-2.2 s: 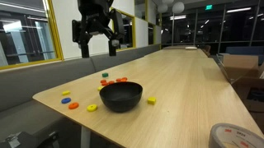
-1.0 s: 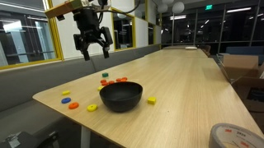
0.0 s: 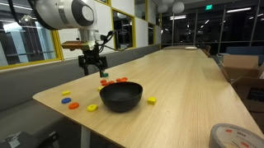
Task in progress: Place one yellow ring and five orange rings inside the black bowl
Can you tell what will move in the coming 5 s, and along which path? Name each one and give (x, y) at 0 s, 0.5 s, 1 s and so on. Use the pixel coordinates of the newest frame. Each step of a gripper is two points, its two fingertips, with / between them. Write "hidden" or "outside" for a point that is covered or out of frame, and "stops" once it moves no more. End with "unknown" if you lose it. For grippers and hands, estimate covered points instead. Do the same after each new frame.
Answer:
yellow ring: (101, 88) (101, 88) (101, 88) (101, 88) (100, 89) (105, 85) (115, 76) (116, 74) (123, 90) (128, 98) (124, 97)
gripper: (101, 77)/(87, 75) (103, 86)/(91, 84) (105, 89)/(93, 87) (105, 89)/(94, 87) (104, 90)/(96, 88) (105, 89)/(101, 88) (120, 75)/(116, 74) (122, 74)/(117, 75) (117, 77)/(110, 78) (116, 69)/(106, 68) (103, 75)/(91, 73)

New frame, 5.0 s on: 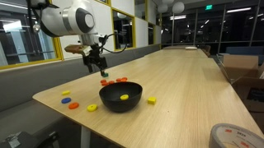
orange ring: (105, 84) (105, 84) (105, 84) (105, 84) (105, 84) (106, 84) (107, 84) (118, 77) (122, 81) (123, 98) hidden
gripper: (103, 75)/(91, 73) (102, 80)/(90, 77) (108, 82)/(97, 80) (107, 85)/(96, 83) (109, 84)/(98, 82) (107, 85)/(100, 84) (110, 85)/(105, 84) (122, 77)/(117, 78) (125, 78)/(122, 79) (125, 81)/(118, 80) (114, 73)/(105, 72)

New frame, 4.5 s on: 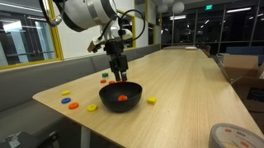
orange ring: (103, 81) (103, 81) (103, 81) (103, 81) (103, 81) (103, 81) (103, 81) (103, 81) (104, 81) (107, 81) (115, 76)
gripper: (125, 81)/(119, 81) (115, 73)/(106, 72) (106, 75)/(93, 75) (108, 74)/(94, 76) (109, 76)/(96, 78) (109, 80)/(96, 81) (106, 80)/(93, 81) (108, 80)/(95, 81) (109, 80)/(99, 81) (107, 81)/(102, 82) (120, 75)/(114, 76)

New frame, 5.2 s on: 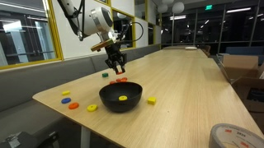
yellow ring: (123, 98) (123, 99) (123, 101) (123, 104) (124, 106) stops
orange ring: (120, 73) (124, 81) (125, 87) (126, 93) (127, 99) (127, 103) (127, 108) stops
black bowl: (121, 97) (120, 97) (120, 100) (120, 102) (120, 104) stops
gripper: (124, 72)/(118, 74) (128, 80)/(122, 81) (130, 84)/(124, 85) (128, 80)/(124, 81) (127, 82)/(122, 85) (127, 79)/(118, 79) (123, 76)/(113, 74) (128, 80)/(118, 76) (137, 81)/(127, 77) (134, 86)/(126, 81) (132, 88)/(126, 82)

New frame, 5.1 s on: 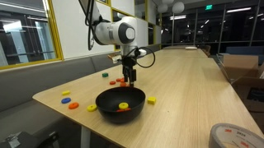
orange ring: (131, 86) (131, 86) (131, 86) (131, 86) (131, 86) (131, 85) (133, 81) (132, 77) (128, 80) (130, 105) (130, 107)
gripper: (131, 88)/(126, 83) (132, 89)/(128, 83) (133, 90)/(130, 84) (132, 89)/(129, 84) (131, 89)/(129, 84) (131, 88)/(129, 85) (134, 83)/(131, 81) (134, 79)/(131, 79) (129, 80)/(126, 81) (126, 85)/(121, 85) (126, 75)/(117, 74)

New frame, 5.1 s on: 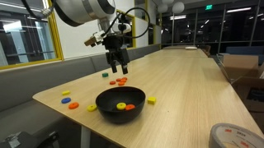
orange ring: (121, 84) (121, 84) (121, 84) (121, 84) (121, 84) (121, 84) (121, 84) (126, 82) (132, 78) (131, 80) (127, 84)
gripper: (125, 74)/(115, 73) (123, 76)/(110, 75) (122, 81)/(109, 78) (128, 82)/(115, 80) (129, 84)/(116, 82) (128, 84)/(115, 83) (128, 85)/(118, 84) (126, 85)/(121, 85) (135, 79)/(130, 79) (135, 79)/(130, 82) (130, 86)/(123, 89)

